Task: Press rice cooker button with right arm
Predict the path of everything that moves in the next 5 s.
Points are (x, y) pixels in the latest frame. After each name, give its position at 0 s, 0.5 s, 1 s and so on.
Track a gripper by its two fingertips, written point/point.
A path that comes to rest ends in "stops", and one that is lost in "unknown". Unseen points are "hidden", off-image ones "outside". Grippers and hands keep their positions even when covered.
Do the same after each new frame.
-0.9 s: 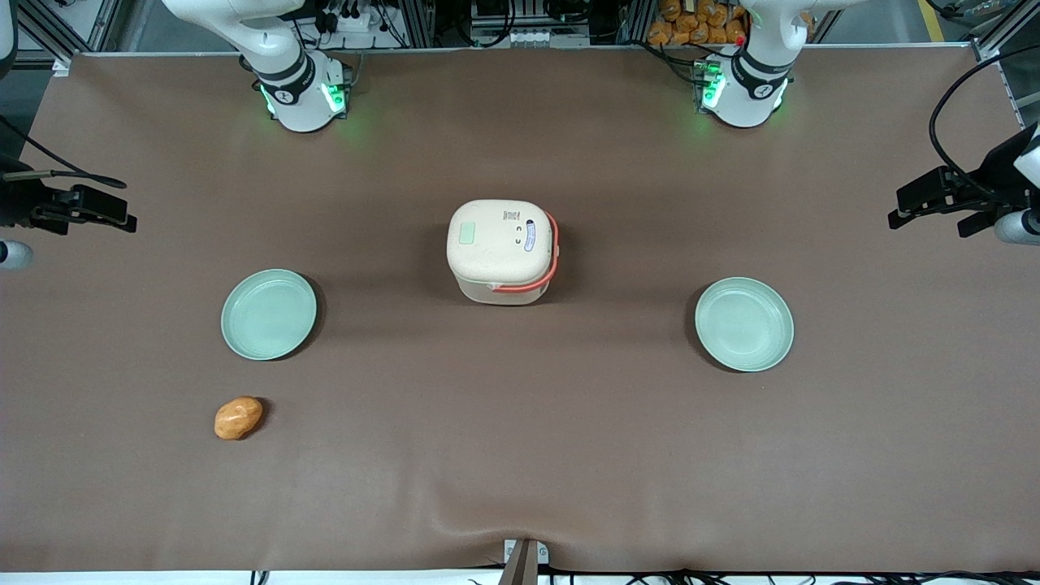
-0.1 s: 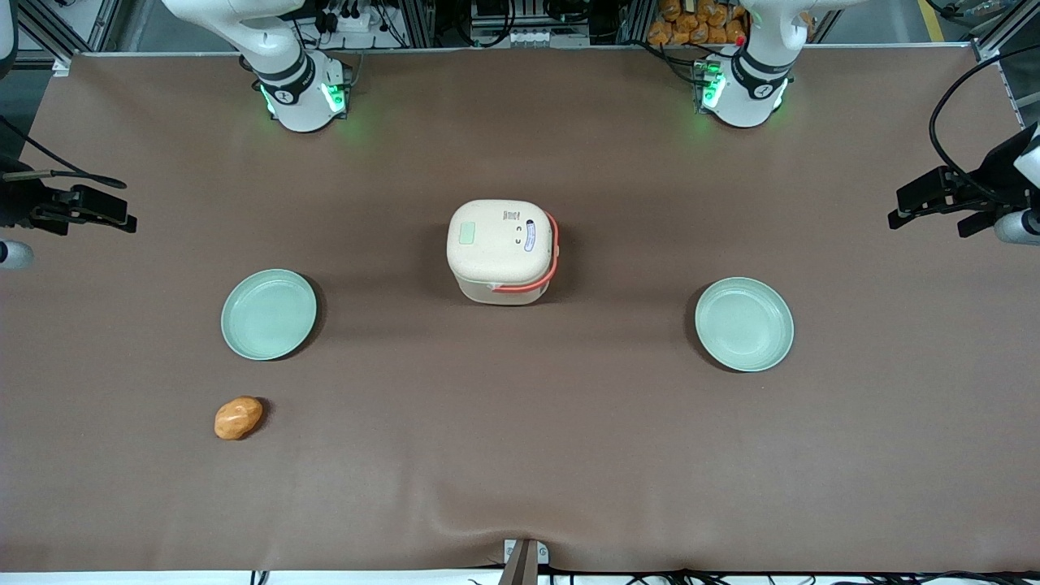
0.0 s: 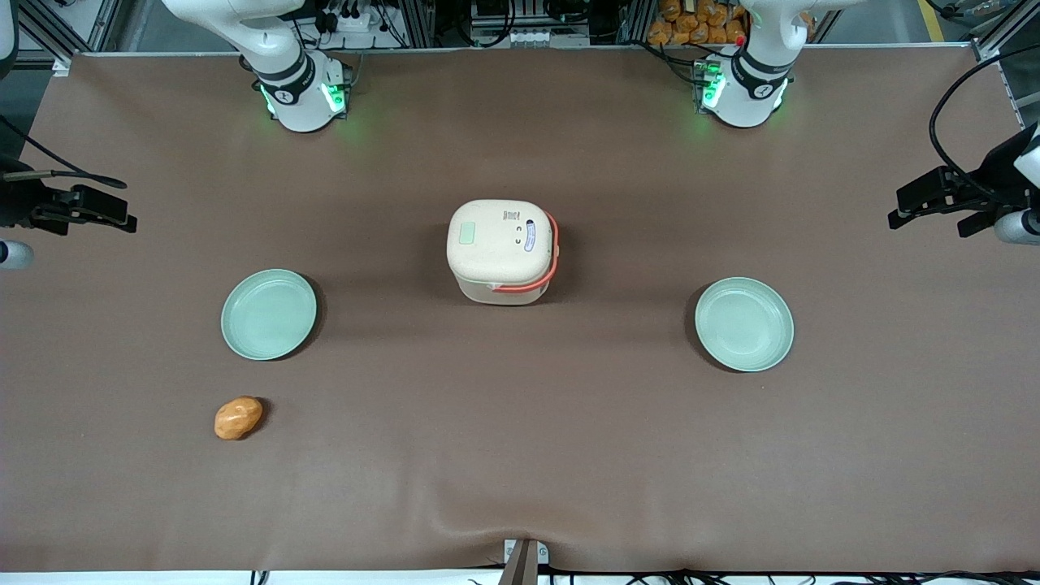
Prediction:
gripper: (69, 229)/(133, 226) (74, 229)/(137, 226) (83, 230)/(147, 225) (89, 230)/(153, 224) (166, 229)/(225, 213) (292, 256)/(332, 241) (408, 257)/(419, 254) (478, 232)/(478, 232) (470, 233)/(471, 233) stops

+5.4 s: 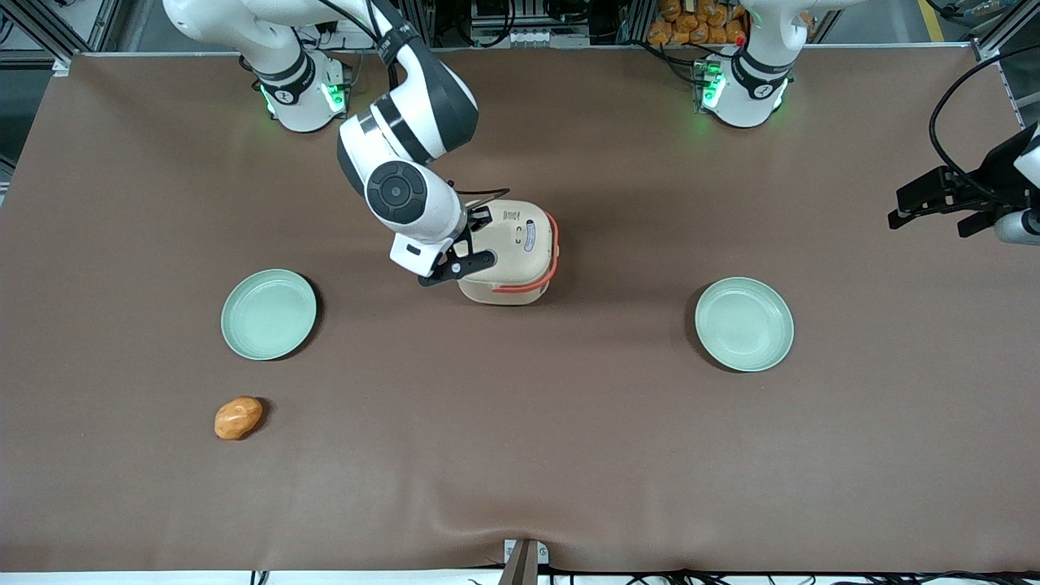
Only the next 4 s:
cream rice cooker lid: (499, 240) (499, 240) (502, 233) (517, 222) (543, 216) stops
gripper: (466, 232)/(466, 232) (468, 234)/(468, 233) (466, 228)/(467, 227) (421, 220)/(455, 209) (331, 236)/(382, 224) (166, 220)/(223, 220) (85, 210)/(151, 211) (67, 194)/(135, 195) (48, 191)/(116, 191)

